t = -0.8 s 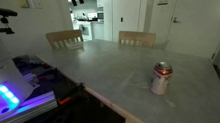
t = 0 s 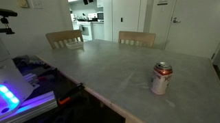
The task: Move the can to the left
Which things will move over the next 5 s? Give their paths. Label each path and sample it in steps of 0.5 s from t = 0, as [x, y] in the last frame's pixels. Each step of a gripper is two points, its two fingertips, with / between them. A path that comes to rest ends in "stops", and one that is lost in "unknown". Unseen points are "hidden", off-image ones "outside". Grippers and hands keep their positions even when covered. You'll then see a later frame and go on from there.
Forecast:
soda can: [161, 79] [161, 79] [161, 79] [161, 79] [161, 79] [161, 79] [161, 79] [160, 76] [157, 71] [155, 66] [144, 55]
gripper: [92, 2]/[87, 4] [107, 2]/[105, 4] [127, 7]/[126, 8] [149, 18]/[148, 18] [167, 36]/[163, 33] [171, 57]/[166, 50] [170, 71]/[162, 61] [164, 74]/[158, 65] [163, 72]/[159, 65] [158, 63]/[154, 58] [143, 45]/[140, 42]

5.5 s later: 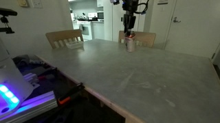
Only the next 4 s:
soda can: [130, 42] [113, 38] [97, 39] [82, 40] [70, 41] [64, 43] [61, 46] [61, 48] [61, 48]
gripper: [129, 36]/[126, 34] [112, 32]/[109, 31] [94, 33]/[91, 32] [79, 34]/[76, 33] [66, 35]/[63, 34] [61, 36]/[58, 35] [59, 40]/[55, 39] [59, 42]/[55, 41] [63, 39]/[57, 38]

